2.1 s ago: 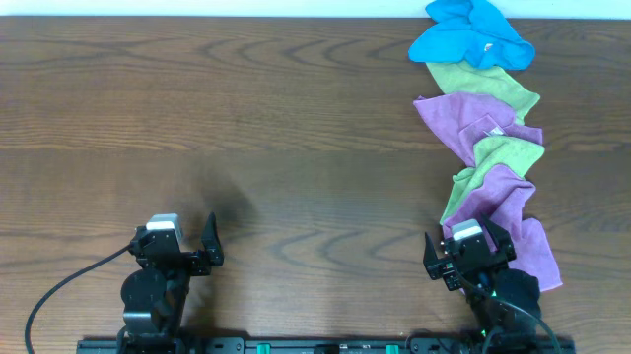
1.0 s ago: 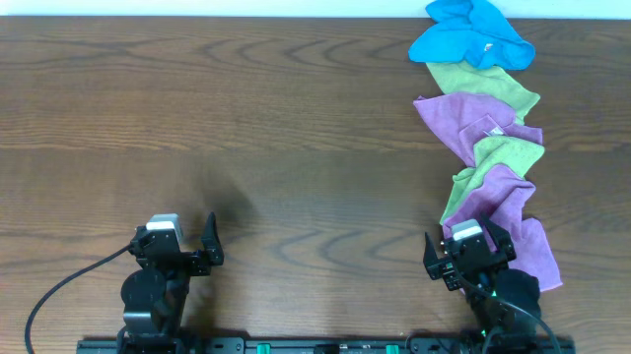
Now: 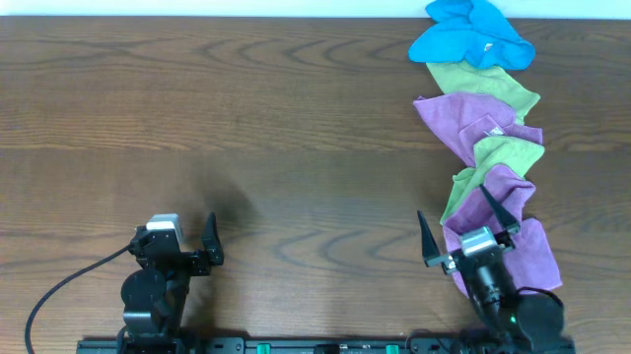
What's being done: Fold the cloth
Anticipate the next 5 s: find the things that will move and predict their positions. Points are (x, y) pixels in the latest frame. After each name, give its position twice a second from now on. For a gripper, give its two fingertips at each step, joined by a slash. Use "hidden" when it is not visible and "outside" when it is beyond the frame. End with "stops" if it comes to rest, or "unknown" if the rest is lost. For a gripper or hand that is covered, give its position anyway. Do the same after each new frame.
robot's right gripper: (419, 212)/(476, 186) (433, 179)/(492, 164) (410, 116)/(459, 103) (399, 99)/(442, 87) (440, 47)/(479, 51) (444, 30)/(481, 38) (472, 34)/(504, 44) (482, 44)/(482, 44) (462, 4)/(462, 4) (481, 32)/(518, 42) (486, 54)/(493, 56)

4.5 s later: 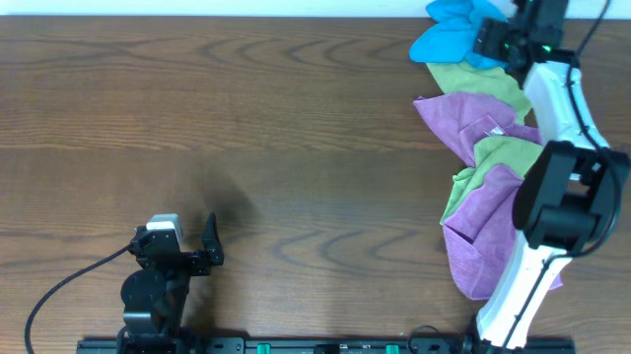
blue cloth: (470, 37) (470, 37) (443, 43) (340, 65) (246, 95) (210, 171) (196, 202) stops
robot's right gripper: (481, 32)/(518, 42) (486, 54)/(493, 56) (475, 38)/(475, 38) outside (227, 28)/(227, 28) (342, 61)/(372, 50) (290, 121)/(305, 111) (236, 151)/(248, 135) (229, 144)/(243, 129) (229, 159)/(240, 148) (229, 164)/(244, 150)

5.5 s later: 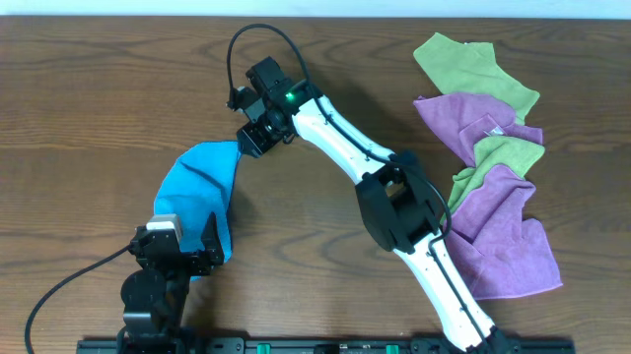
blue cloth: (196, 202) (196, 202) (196, 202) (195, 202) (192, 205) (222, 181) (306, 102) (299, 106) (271, 152) stops
robot's right gripper: (240, 150)/(254, 139) (236, 153)/(242, 148) (238, 147)/(241, 145) (226, 164)/(237, 152) (232, 159)/(232, 159) (261, 115)/(261, 115) (334, 12)/(334, 12) (194, 129)/(210, 108) (259, 94)/(266, 87) (323, 104)/(323, 104) (351, 106)/(351, 106)

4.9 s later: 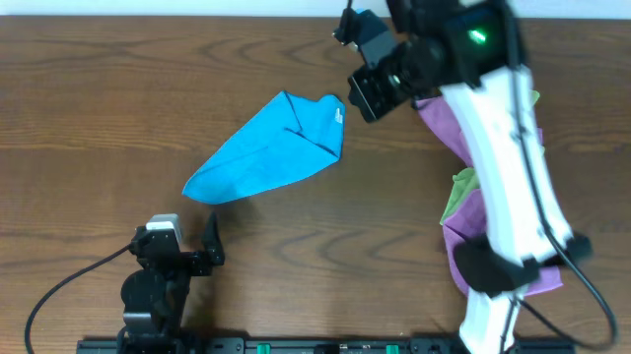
robot's left gripper: (165, 218)/(213, 215) (197, 220)/(230, 214) (211, 222)/(244, 219) (209, 192)/(250, 189) (221, 175)/(265, 181) (217, 155)/(260, 161) (183, 169)/(228, 169) (183, 176)/(226, 166) (194, 177)/(235, 166) stops
robot's right gripper: (350, 100)/(350, 100) (342, 103)/(342, 103) (384, 126)/(384, 126) (371, 158)/(371, 158) (350, 140)/(370, 124) (346, 138)/(364, 123) (317, 137)/(330, 118) (289, 135)/(301, 118) (284, 131)/(295, 117) (282, 141)/(291, 128) (288, 143)/(288, 143)

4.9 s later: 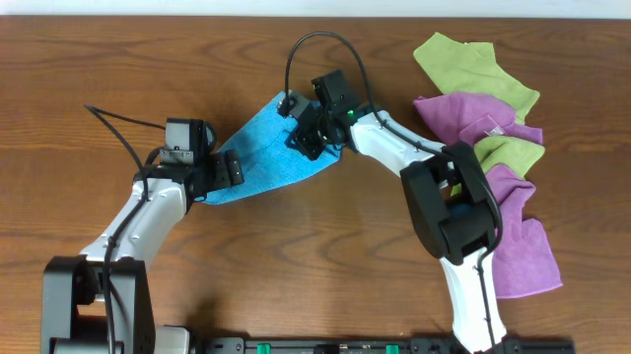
robot's left gripper: (195, 177)/(236, 167) (196, 177)/(236, 167) (196, 178)/(236, 167) (216, 174)/(244, 165) (253, 143)/(273, 139) (259, 111)/(283, 115) (268, 118)/(287, 125) (286, 121)/(302, 130) (287, 126)/(302, 136) (291, 125)/(304, 133) (285, 122)/(297, 130)
robot's right gripper: (287, 143)/(289, 141) (286, 129)/(286, 129) (292, 185)/(314, 173) (309, 160)/(309, 160) (361, 118)/(361, 118) (415, 84)/(415, 84) (422, 78)/(422, 78) (422, 78)/(422, 78) (422, 78)/(422, 78) (422, 79)/(422, 79) (416, 82)/(416, 82)

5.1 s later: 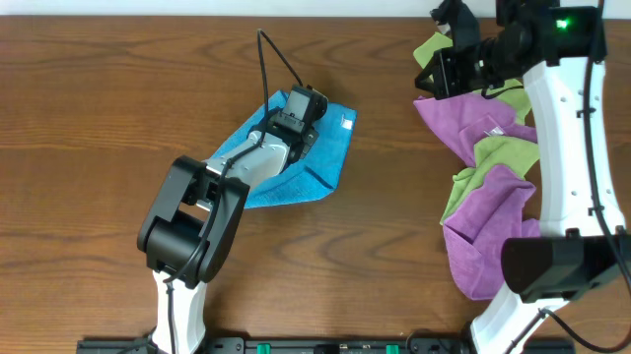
blue cloth: (281, 157) (280, 156) (280, 156) (272, 150) (268, 146) (268, 147) (268, 147) (268, 147) (268, 147) (272, 147) (275, 147)
robot's left gripper: (285, 122)/(297, 129) (285, 123)/(289, 126) (286, 124)/(287, 125) (213, 97)/(216, 98) (141, 103)/(175, 108) (174, 138)/(218, 136) (187, 160)/(227, 152) (209, 179)/(210, 179) (209, 190)/(210, 189) (212, 194)/(213, 193) (216, 195)/(217, 195)
robot's right gripper: (415, 82)/(415, 82) (411, 83)/(411, 83) (413, 83)/(413, 83) (414, 83)/(414, 83) (403, 85)/(403, 85) (388, 93)/(388, 93) (378, 115)/(378, 115) (376, 117)/(376, 117) (352, 140)/(352, 140) (328, 157)/(328, 157) (332, 160)/(332, 160)

